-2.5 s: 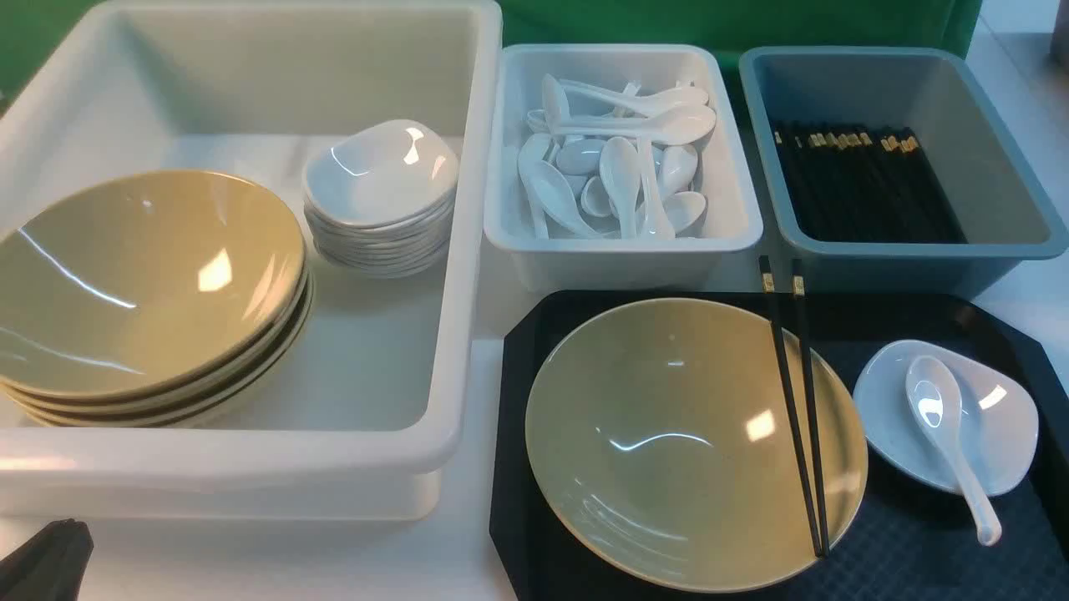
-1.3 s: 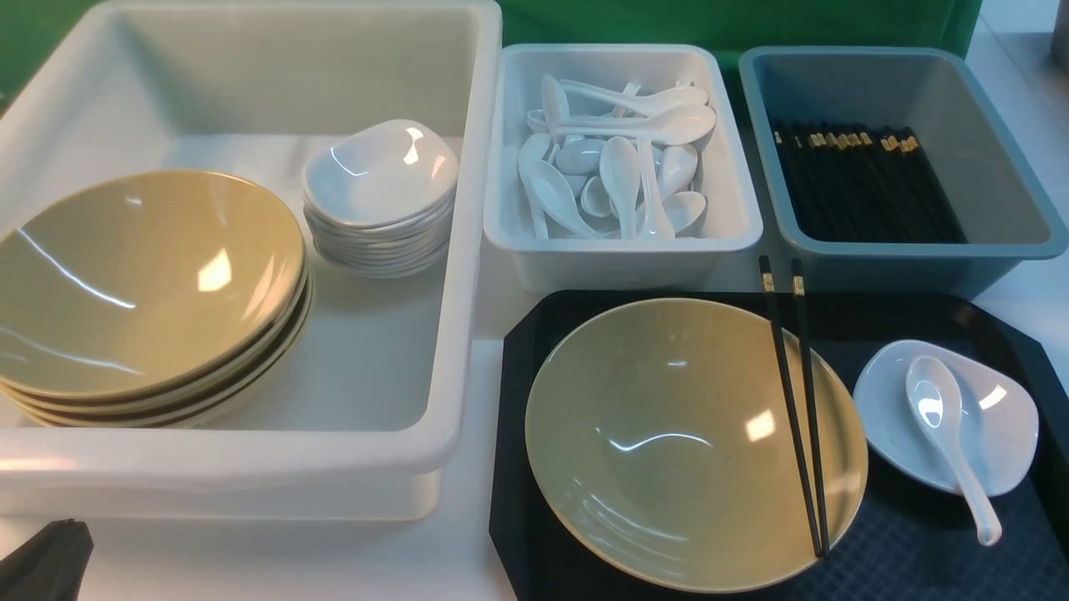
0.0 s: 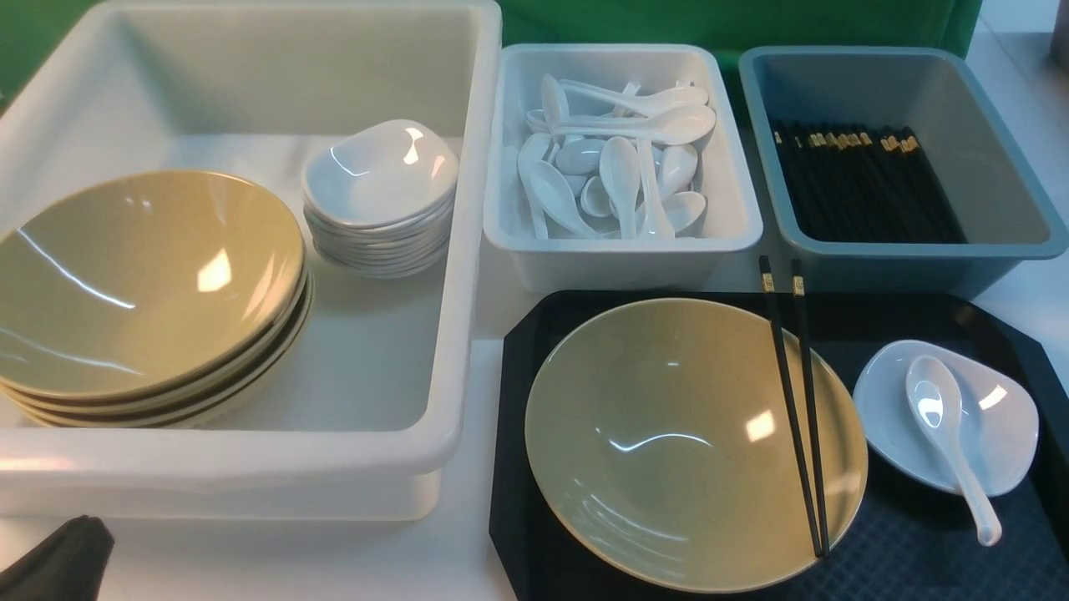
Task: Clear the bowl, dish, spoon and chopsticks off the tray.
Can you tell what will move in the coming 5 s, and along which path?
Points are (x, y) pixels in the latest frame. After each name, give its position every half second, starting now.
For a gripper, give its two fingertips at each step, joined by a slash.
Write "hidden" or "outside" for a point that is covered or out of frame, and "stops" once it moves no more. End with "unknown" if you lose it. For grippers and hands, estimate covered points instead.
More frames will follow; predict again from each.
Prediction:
black chopstick: (792, 406) (792, 406) (792, 406) (792, 406) (792, 406) (792, 406) (792, 406) (789, 407) (790, 393) (827, 253) (876, 84)
black chopstick: (812, 407) (812, 407) (812, 407) (812, 407) (812, 407) (812, 407) (812, 407) (801, 409) (797, 395) (836, 258) (885, 92)
robot's left gripper: (94, 538)/(95, 538) (139, 503)/(139, 503) (89, 361)/(89, 361) (212, 363)/(212, 363) (504, 372)/(504, 372) (483, 414)/(483, 414) (483, 414)/(483, 414) (483, 413)/(483, 414) (483, 414)/(483, 414) (516, 381)/(516, 381) (740, 205)/(740, 206)
robot's right gripper: outside outside outside (1044, 368)/(1048, 365) (854, 428)/(875, 414) (787, 414)/(861, 397) (758, 423)/(831, 412) (762, 427)/(813, 419) (780, 421)/(792, 419) (818, 256)/(830, 254) (872, 77)/(883, 78)

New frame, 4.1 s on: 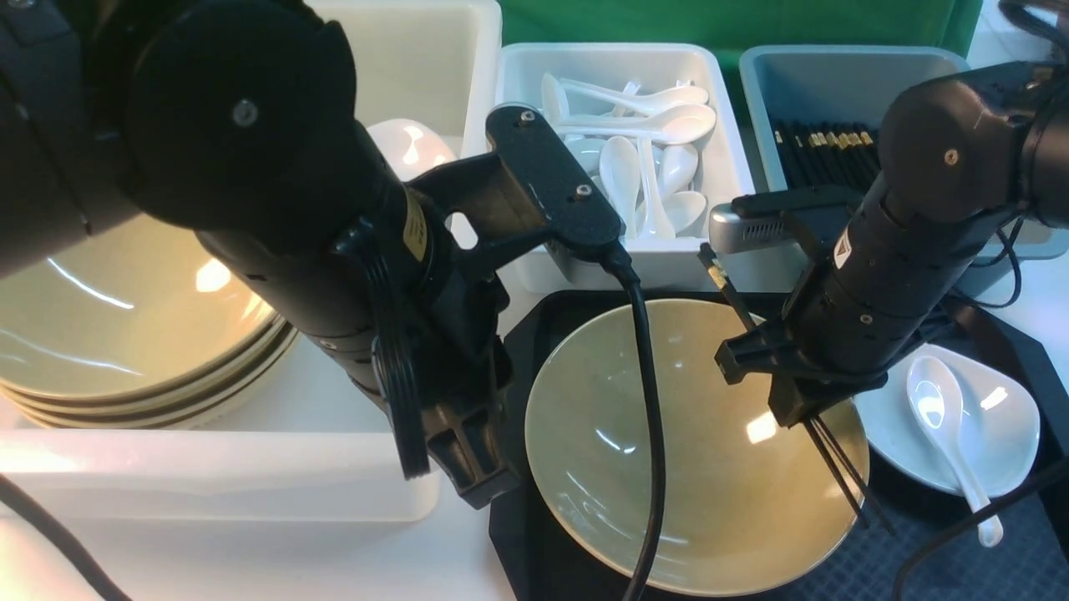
white soup spoon: (950, 441) (950, 441) (950, 441) (950, 441) (950, 441) (950, 441) (953, 449) (927, 344) (893, 211) (714, 62) (645, 163)
black chopstick: (788, 389) (837, 220) (885, 50) (852, 154) (859, 182) stops
black chopstick: (797, 391) (846, 225) (895, 58) (875, 154) (907, 185) stops
robot's left gripper: (483, 414)/(483, 414) (554, 353)/(555, 353) (736, 200)/(736, 200) (664, 145)/(664, 145) (554, 232)/(554, 233) (610, 245)/(610, 245) (618, 274)/(618, 274) (608, 294)/(608, 294) (399, 335)/(399, 335) (400, 385)/(400, 386) (493, 408)/(493, 409)
robot's right gripper: (780, 414)/(792, 412) (845, 210)/(857, 208) (864, 67)/(874, 69) (837, 134)/(875, 145) (941, 110)/(1017, 99) (1002, 445)/outside (918, 459)/(992, 452) (929, 453)/(973, 448) (877, 249)/(922, 238) (661, 39)/(701, 36) (713, 27)/outside

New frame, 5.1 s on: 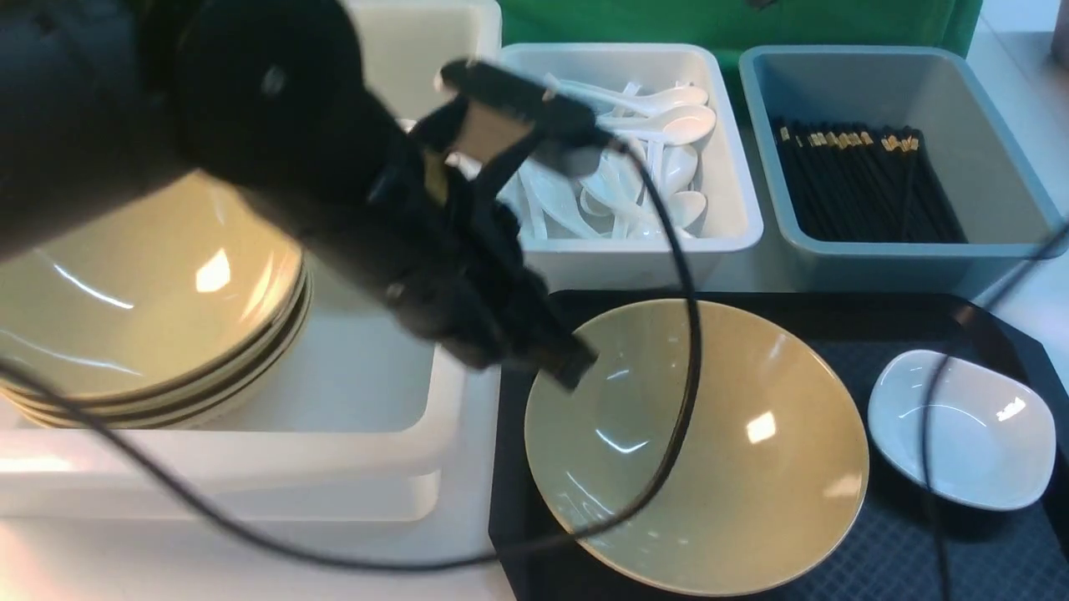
tan bowl: (697, 447) (697, 447) (697, 445) (646, 273) (380, 156) (110, 195) (121, 263) (130, 270) stops
robot's left gripper: (531, 347)/(533, 348) (617, 282)/(659, 315) (593, 328)/(631, 367) (625, 261)/(627, 262) (106, 30)/(109, 30) outside outside outside (512, 248)/(541, 262) (836, 350)/(889, 391) (895, 416)/(942, 447)
robot's right gripper: outside (973, 213)/(1036, 178) (1062, 347)/outside (1056, 339)/outside (856, 235)/(859, 230) (758, 264)/(761, 259) (754, 252)/(757, 246) (756, 238)/(760, 230) outside outside outside

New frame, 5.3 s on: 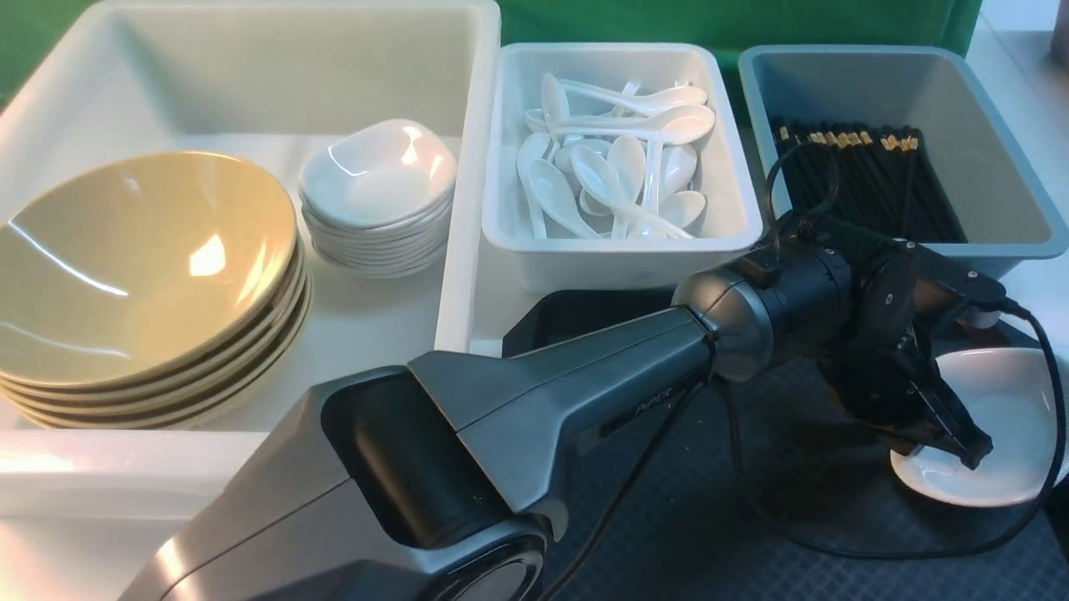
small white dish: (979, 427) (964, 448) (960, 443) (966, 465) (878, 242) (728, 104) (581, 132) (433, 161) (374, 172) stops
robot's left gripper: (901, 430)/(918, 441) (897, 377)/(957, 414) (866, 390)/(927, 430) (876, 421)/(927, 453) (839, 254)/(841, 255) outside (319, 59)/(320, 59) (308, 135)/(360, 146) outside (46, 149)/(47, 149) (43, 475)/(43, 475)
robot's right gripper: outside outside outside outside outside (913, 301)/(918, 296) (843, 302)/(848, 297) (842, 302)/(848, 297) (836, 286)/(842, 282) (828, 262)/(834, 257) (903, 246)/(911, 239)

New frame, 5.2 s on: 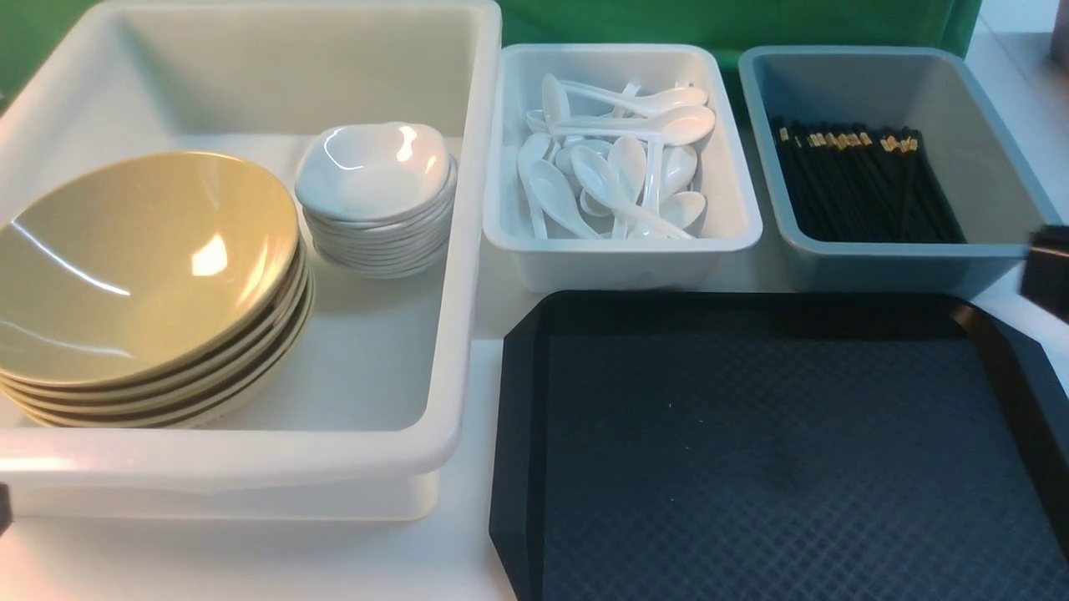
robot's left gripper: outside outside outside outside outside outside outside outside (21, 512)/(21, 512) (49, 541)/(49, 541) (49, 541)/(49, 541)
robot's right gripper: (1029, 270)/(1038, 262) outside outside outside outside outside stops

